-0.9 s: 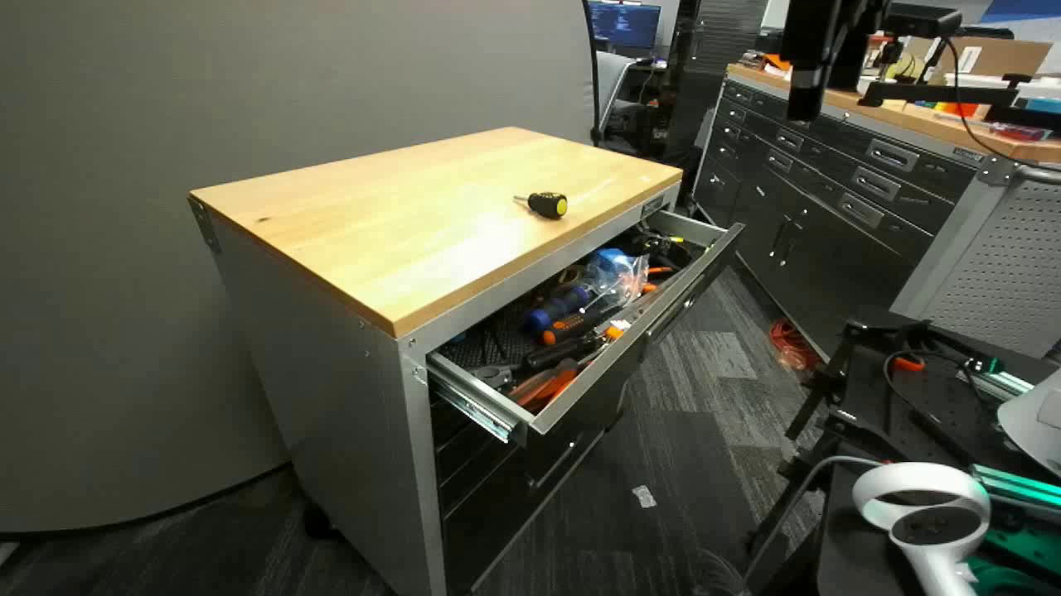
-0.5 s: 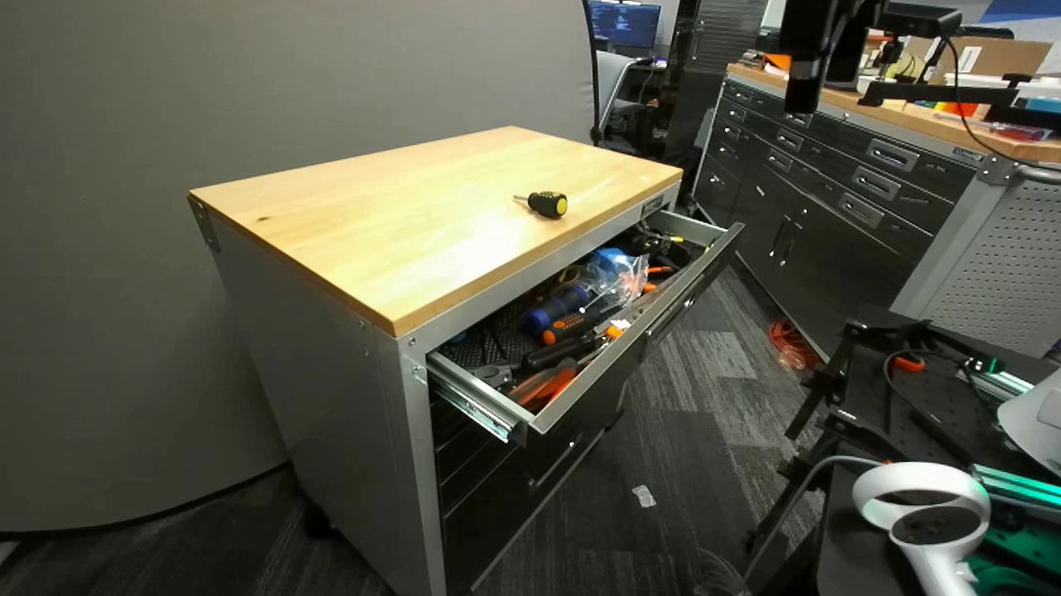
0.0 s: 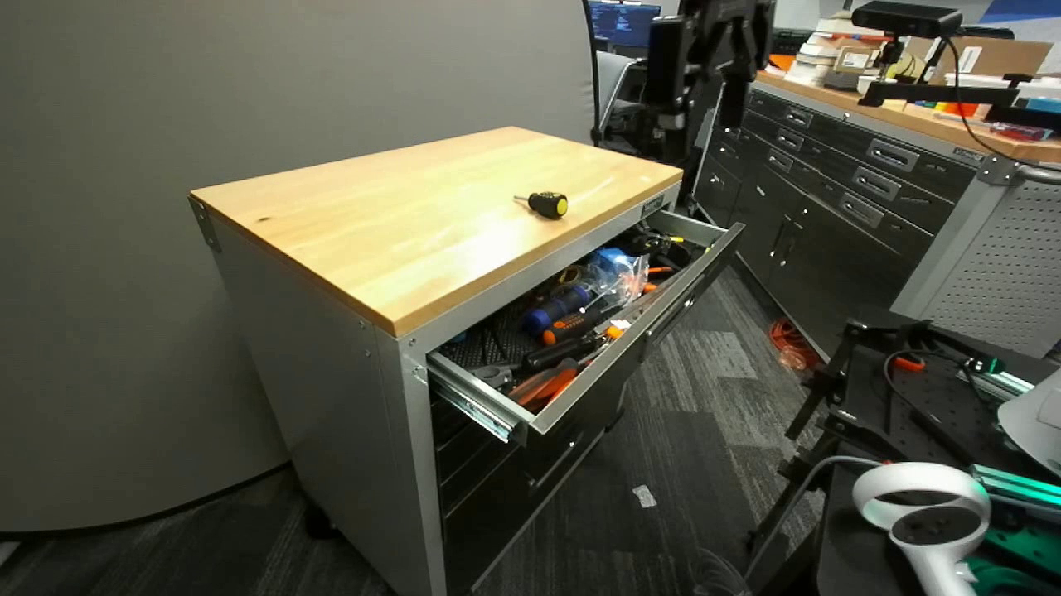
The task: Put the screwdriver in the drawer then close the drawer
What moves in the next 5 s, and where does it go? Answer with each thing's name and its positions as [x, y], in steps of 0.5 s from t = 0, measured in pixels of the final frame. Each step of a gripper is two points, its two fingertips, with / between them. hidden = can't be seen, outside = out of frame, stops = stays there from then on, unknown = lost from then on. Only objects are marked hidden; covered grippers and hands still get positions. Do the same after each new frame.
black and yellow stubby screwdriver: [544, 204] [544, 204] [544, 204] [545, 204] [544, 204] [541, 205] [555, 212] [609, 238] [637, 280] hidden hidden
gripper: [726, 126]/[677, 154] [613, 160]/[563, 185] [570, 173]/[524, 195] [556, 194]/[536, 204] [565, 196]/[540, 206] [563, 222]/[540, 231] [567, 229]/[547, 238] [632, 236]/[611, 250] [647, 261]/[600, 287] [683, 272]/[629, 304] [747, 291]/[714, 323]

